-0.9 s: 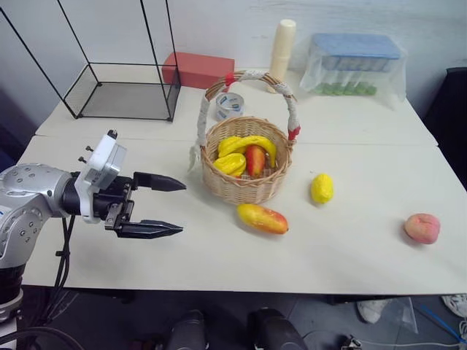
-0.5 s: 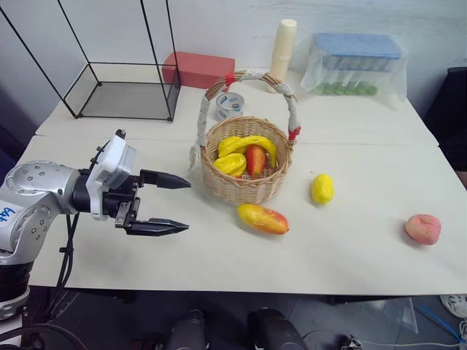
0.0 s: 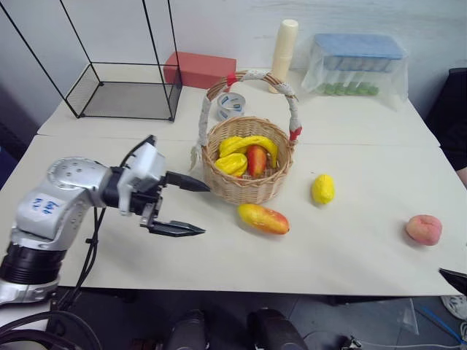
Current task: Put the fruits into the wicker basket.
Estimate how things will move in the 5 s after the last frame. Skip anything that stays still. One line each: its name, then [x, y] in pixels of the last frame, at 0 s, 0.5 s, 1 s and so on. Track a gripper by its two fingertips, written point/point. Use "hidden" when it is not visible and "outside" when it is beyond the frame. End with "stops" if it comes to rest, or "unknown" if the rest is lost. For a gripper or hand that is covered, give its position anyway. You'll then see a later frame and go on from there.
yellow-orange mango: [263, 219] [263, 219] [264, 222] [262, 146] [252, 155] [247, 162] [248, 161] [247, 161] [244, 161] [248, 161] [250, 162]
yellow lemon: [323, 188] [323, 188] [323, 188] [323, 188] [323, 188] [321, 187] [318, 184] [306, 171] [276, 143] [272, 145] [274, 155]
yellow starfruit: [231, 165] [231, 164] [232, 163] [234, 161] [233, 161] [229, 159] [229, 159] [228, 158] [225, 157] [229, 157] [231, 157]
red mango: [255, 160] [256, 160] [256, 158] [259, 157] [262, 155] [261, 154] stops
left gripper: [211, 190]/[206, 231] [252, 204]/[246, 239] [260, 210]/[255, 233] [251, 138]/[259, 159] [247, 123]/[263, 149] [246, 123]/[255, 160] [241, 127]/[242, 172] [238, 126]/[237, 172] [234, 117]/[235, 161] [240, 118]/[241, 163] [252, 128]/[250, 173]
right gripper: [466, 230]/[439, 270] [399, 223]/[379, 266] [379, 210]/[361, 256] [363, 200]/[346, 247] [362, 194]/[343, 237] [354, 187]/[330, 215] [333, 182]/[313, 197] [314, 168]/[296, 177] [284, 143]/[265, 152] [317, 148]/[295, 158] [389, 185]/[365, 192]

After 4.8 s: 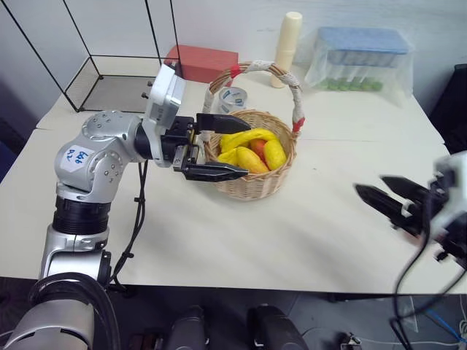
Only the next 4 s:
yellow-orange mango: [250, 162] [250, 162] [250, 162] [247, 161] [244, 161] [244, 161] [242, 160] [284, 152] [355, 139]
yellow lemon: [274, 155] [273, 155] [271, 155] [267, 155] [265, 155] [264, 154] [264, 153] [310, 149] [385, 144]
pink peach: [422, 229] [422, 227] [422, 225] [372, 179] [297, 143] [256, 141] [256, 150] [301, 151] [373, 141]
wicker basket: [251, 143] [251, 143] [251, 143] [246, 142] [243, 142] [242, 141] [241, 140] [290, 132] [373, 119]
yellow banana: [252, 137] [252, 137] [252, 137] [249, 137] [246, 136] [245, 135] [244, 134] [291, 128] [369, 119]
yellow starfruit: [231, 157] [231, 157] [231, 157] [227, 157] [225, 157] [224, 157] [222, 156] [265, 147] [337, 132]
red mango: [260, 152] [260, 152] [260, 152] [256, 151] [253, 150] [252, 149] [251, 148] [295, 142] [369, 132]
left gripper: [251, 128]/[249, 172] [252, 129]/[251, 174] [254, 131]/[253, 176] [234, 128]/[239, 169] [212, 122]/[221, 159] [202, 118]/[213, 155] [202, 115]/[214, 152] [208, 114]/[219, 151] [217, 114]/[226, 152]
right gripper: [379, 177]/[354, 185] [404, 198]/[382, 202] [428, 218]/[411, 218] [381, 172]/[362, 175] [308, 136]/[289, 142] [283, 128]/[258, 140] [288, 120]/[264, 129] [342, 118]/[324, 121] [436, 120]/[422, 121]

